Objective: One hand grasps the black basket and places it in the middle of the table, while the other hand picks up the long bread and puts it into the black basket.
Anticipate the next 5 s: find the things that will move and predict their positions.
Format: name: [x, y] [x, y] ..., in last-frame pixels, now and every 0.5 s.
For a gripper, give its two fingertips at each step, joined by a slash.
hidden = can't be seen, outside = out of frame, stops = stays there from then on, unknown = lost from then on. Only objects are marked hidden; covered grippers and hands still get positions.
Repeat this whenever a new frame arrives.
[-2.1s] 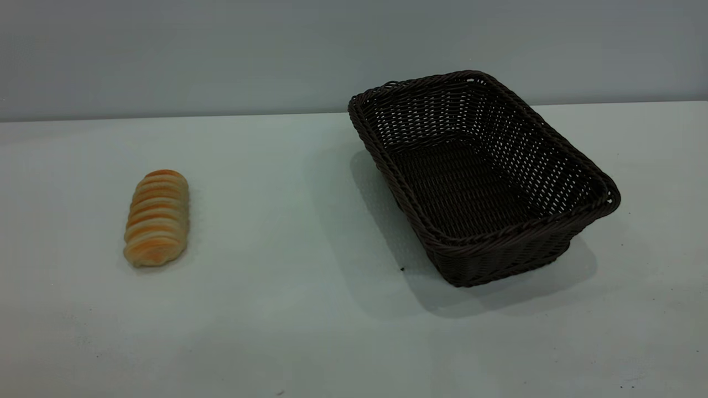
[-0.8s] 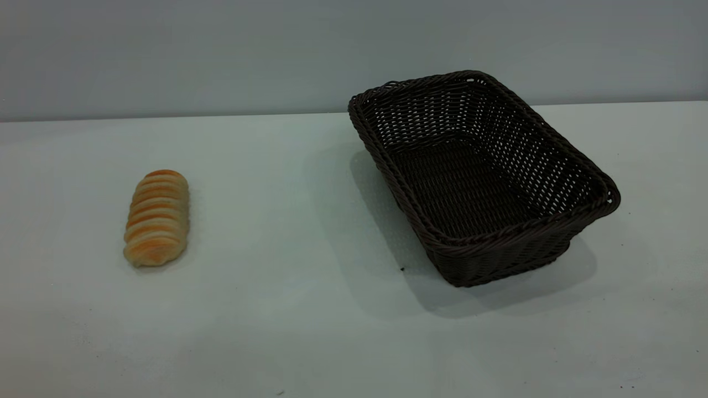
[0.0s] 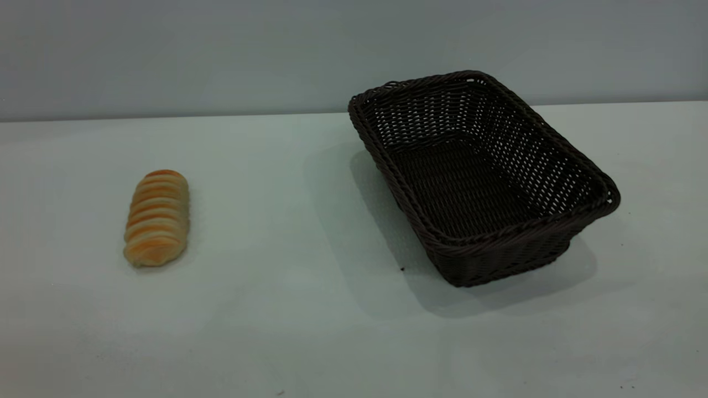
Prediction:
black wicker basket: [481, 179] [481, 179] [481, 179] [481, 179] [481, 179] [478, 177] [475, 175] [469, 171] [467, 171] [457, 175] [421, 201]
robot's right gripper: outside outside [702, 142]/outside [590, 225]/[635, 239] [575, 221]/[622, 231] [550, 217]/[593, 237] [534, 214]/[573, 239] [525, 207]/[560, 235] [523, 201]/[555, 231] [529, 232]/[553, 256] [532, 235]/[542, 242]

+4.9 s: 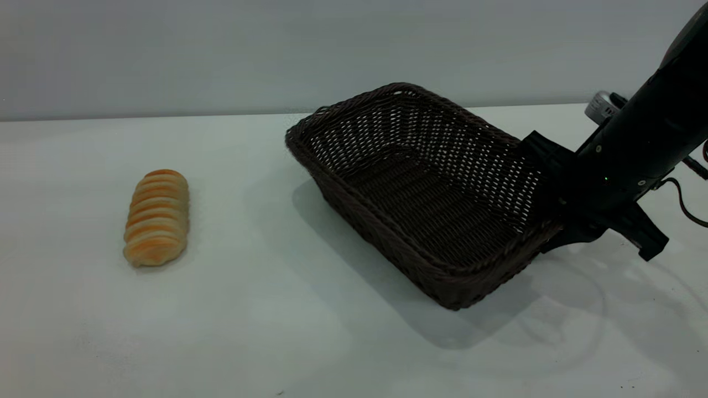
black wicker basket: [428, 196] [383, 228] [351, 232] stops
robot's left gripper: outside outside outside outside outside outside outside outside/[23, 184] [55, 174]/[100, 177] [123, 188]/[159, 192] [138, 213]/[162, 215]
robot's right gripper: [535, 237]/[543, 244] [507, 209]/[517, 212] [470, 210]/[482, 212] [471, 193]/[508, 199] [561, 95]/[602, 89] outside outside outside stops

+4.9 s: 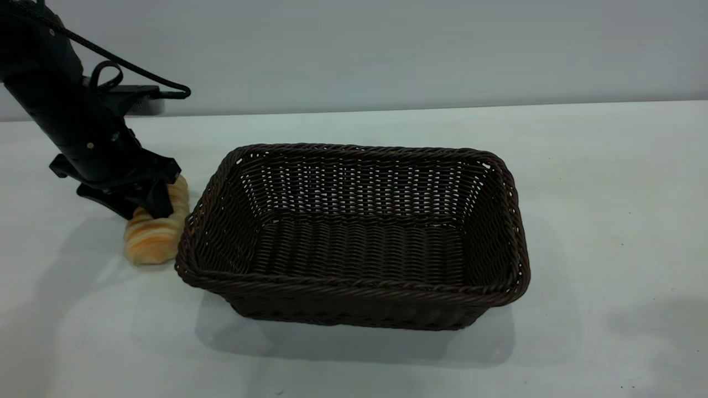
long ridged bread: [157, 218] [160, 186] [194, 103] [283, 88] [338, 96] [361, 116] [380, 196] [386, 221] stops
robot's left gripper: [135, 214]/[166, 217] [150, 182]/[154, 182] [179, 70]/[183, 69] [278, 71]/[281, 72] [339, 89]/[343, 90] [349, 90]/[358, 92] [309, 36]/[341, 47] outside outside outside outside

